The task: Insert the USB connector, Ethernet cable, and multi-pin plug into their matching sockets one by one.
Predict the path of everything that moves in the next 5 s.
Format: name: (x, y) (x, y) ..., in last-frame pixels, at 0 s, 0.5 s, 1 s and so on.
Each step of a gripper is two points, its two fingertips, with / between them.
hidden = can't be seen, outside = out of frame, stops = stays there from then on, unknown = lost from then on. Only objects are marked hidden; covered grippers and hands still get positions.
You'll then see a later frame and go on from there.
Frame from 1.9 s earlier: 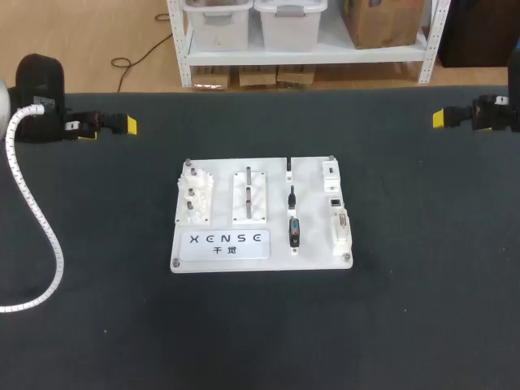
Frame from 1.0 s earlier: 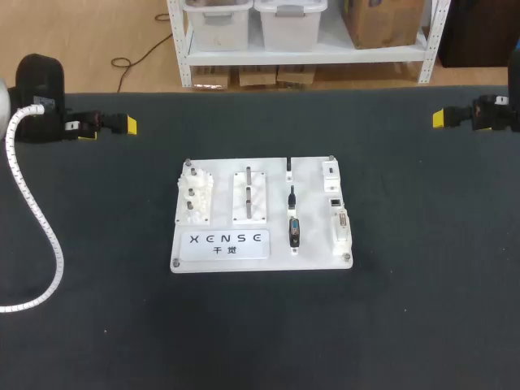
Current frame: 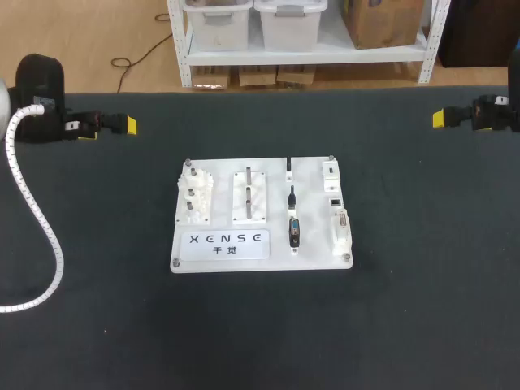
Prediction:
robot's left gripper: (95, 134)/(132, 129) (122, 113)/(156, 125) (167, 138)/(185, 169) (198, 156)/(194, 196) (193, 161)/(187, 195) (195, 163)/(195, 201) (201, 164)/(202, 200) stops
robot's right gripper: (436, 122)/(472, 125) (436, 122)/(472, 125) (436, 122)/(472, 125) (436, 122)/(472, 125) (436, 122)/(472, 125) (436, 122)/(472, 125) (436, 122)/(472, 125) (436, 122)/(472, 125) (436, 122)/(472, 125) (425, 126)/(461, 125) (349, 124)/(391, 124)

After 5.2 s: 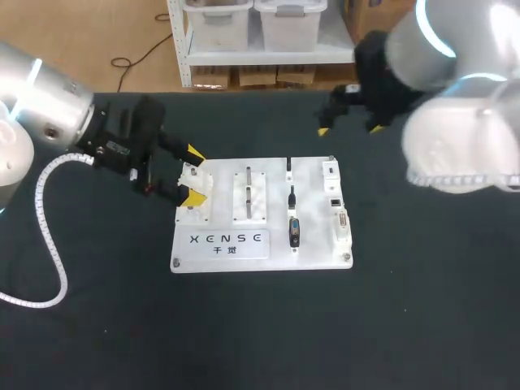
small black USB connector: (288, 165) (288, 165) (288, 165) (288, 165) (288, 165) (288, 165) (288, 165) (288, 164) (290, 159) (313, 154) (327, 157)
robot's right gripper: (321, 132)/(366, 130) (280, 153)/(327, 148) (270, 160)/(315, 156) (270, 160)/(315, 156) (271, 160)/(315, 156) (271, 163)/(317, 161) (282, 163)/(302, 163) (285, 163)/(295, 163) (288, 157)/(292, 157) (311, 151)/(316, 151) (330, 156)/(335, 156)

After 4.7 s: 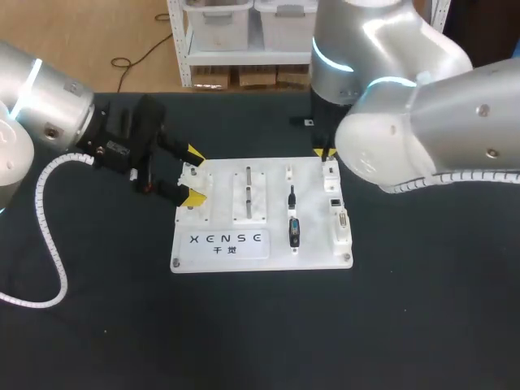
small black USB connector: (325, 155) (328, 158) (331, 160) (333, 162) (333, 164) (331, 165) (331, 165) hidden hidden hidden hidden
black Ethernet plug: (292, 197) (292, 197) (292, 197) (292, 197) (292, 197) (292, 197) (292, 197) (294, 196) (305, 192) (316, 187) (328, 186)
robot's right gripper: (323, 153)/(328, 153) (331, 157)/(336, 157) (332, 161)/(337, 161) (333, 159)/(337, 159) (333, 165)/(337, 165) (318, 152)/(337, 152) (282, 166)/(330, 167) (273, 194)/(321, 194) (289, 200)/(301, 199) (294, 185)/(301, 184) (330, 187)/(338, 187)

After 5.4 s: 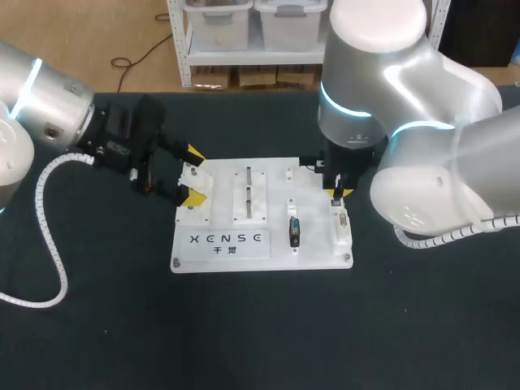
robot's right gripper: (335, 193)/(343, 193) (335, 192)/(342, 193) (335, 191)/(342, 191) (337, 195)/(344, 196) (334, 195)/(342, 195) (305, 179)/(343, 178) (273, 222)/(324, 218) (273, 227)/(324, 226) (273, 226)/(324, 225) (276, 229)/(326, 230) (290, 231)/(314, 232)

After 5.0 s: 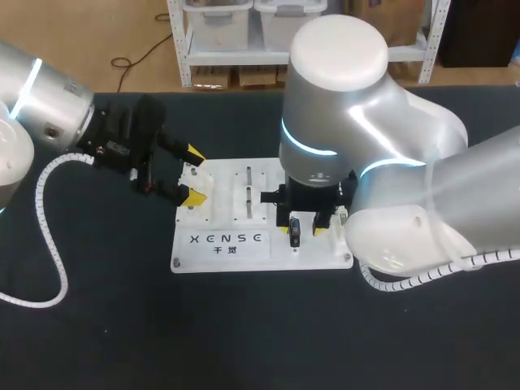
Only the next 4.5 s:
black multi-pin plug: (294, 232) (295, 230) (312, 220) (335, 213) (344, 212) stops
robot's right gripper: (290, 231)/(314, 232) (292, 232)/(302, 232) (306, 214)/(315, 214) (338, 210)/(348, 210) (343, 208)/(352, 208) stops

